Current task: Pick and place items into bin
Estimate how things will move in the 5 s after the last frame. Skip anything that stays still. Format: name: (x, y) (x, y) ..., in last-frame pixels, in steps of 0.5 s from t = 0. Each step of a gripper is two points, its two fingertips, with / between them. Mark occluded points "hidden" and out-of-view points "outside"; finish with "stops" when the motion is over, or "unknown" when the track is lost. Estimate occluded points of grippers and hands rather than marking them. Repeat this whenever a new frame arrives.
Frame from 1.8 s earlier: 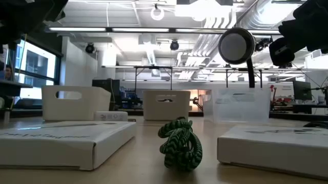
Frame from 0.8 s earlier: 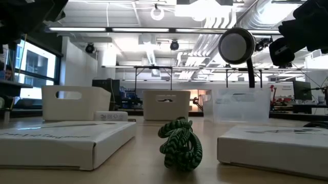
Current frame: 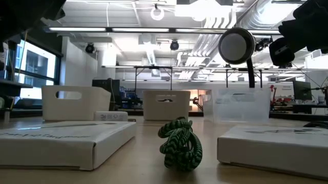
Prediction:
robot's left gripper: outside outside outside outside outside outside outside (113, 6)/outside (123, 61)/(106, 55) (120, 74)/(113, 66) (86, 59)/(61, 36)
robot's right gripper: (282, 25)/(279, 28) (281, 25)/(278, 28) (265, 4)/(263, 7) (265, 4)/(263, 7) outside outside outside outside outside outside outside

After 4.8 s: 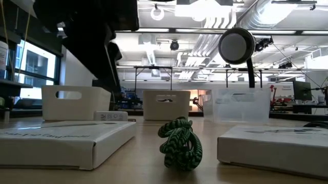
white coiled cable: hidden hidden hidden hidden (2, 124) (3, 123) (4, 123) (32, 92) (59, 60) (81, 54) (85, 72)
robot's left gripper: (118, 80)/(112, 74) outside outside outside outside outside outside (27, 88)/(25, 87) (81, 44)/(81, 44) (89, 48)/(89, 48) (92, 74)/(92, 74)

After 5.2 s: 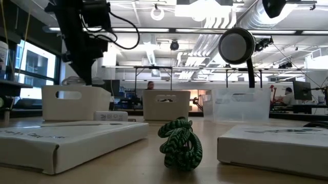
black coiled cable: (319, 125) (319, 125) (319, 125) (319, 125) (319, 125) (319, 125) (319, 125) (319, 125) (318, 125) (308, 121) (273, 109)
robot's left gripper: (90, 79)/(90, 80) (89, 82)/(91, 83) (108, 65)/(108, 64) (133, 9)/(127, 5) (125, 5)/(117, 1) (126, 6)/(119, 3) (126, 7)/(119, 4) (120, 13)/(112, 10) (121, 13)/(112, 10) (121, 14)/(113, 11) (116, 25)/(110, 24)
robot's right gripper: outside outside outside (283, 3)/(276, 20) outside/(327, 70) outside outside outside outside (306, 127)/(307, 128) (235, 104)/(235, 105)

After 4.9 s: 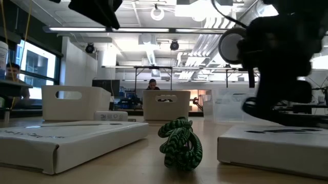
black coiled cable: (286, 114) (236, 95) (213, 99) (195, 123) (195, 123) (195, 123) (195, 123) (194, 123) (192, 123) (191, 122) (184, 108)
translucent plastic bin: (238, 105) (231, 106) stops
robot's left gripper: (119, 21)/(112, 19) (115, 26)/(108, 25) (116, 27)/(109, 25) (132, 9)/(124, 6) (164, 52)/(154, 55) (192, 76)/(181, 81) (193, 100)/(181, 105) (199, 104)/(188, 109) (194, 112)/(181, 116) (189, 116)/(181, 119) (189, 108)/(188, 108)
robot's right gripper: (254, 111)/(254, 111) (209, 85)/(209, 86) (206, 68)/(206, 73) (196, 50)/(197, 59) outside outside outside stops

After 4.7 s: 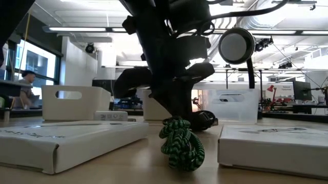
black coiled cable: (191, 121) (178, 97) (165, 74) (153, 54) (142, 39) (117, 39) (100, 52) (93, 69) (86, 86) (73, 101) (73, 101)
robot's left gripper: (186, 116)/(185, 117) (196, 88)/(195, 88) (179, 52)/(179, 52) (150, 54)/(150, 54) (143, 35)/(143, 35) (117, 30)/(117, 30) (99, 57)/(99, 57) (90, 75)/(90, 75) (89, 82)/(89, 82) (91, 80)/(92, 78) (111, 44)/(110, 41)

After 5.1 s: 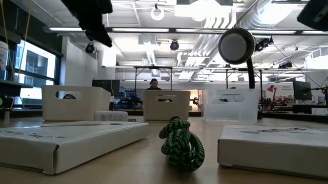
grey coiled cable: hidden hidden hidden hidden hidden hidden hidden (250, 62) (214, 70) (192, 81) (193, 102)
robot's right gripper: outside outside outside outside outside outside outside (252, 66)/(249, 68) (210, 70)/(210, 72) (198, 92)/(198, 93) (200, 97)/(200, 99)

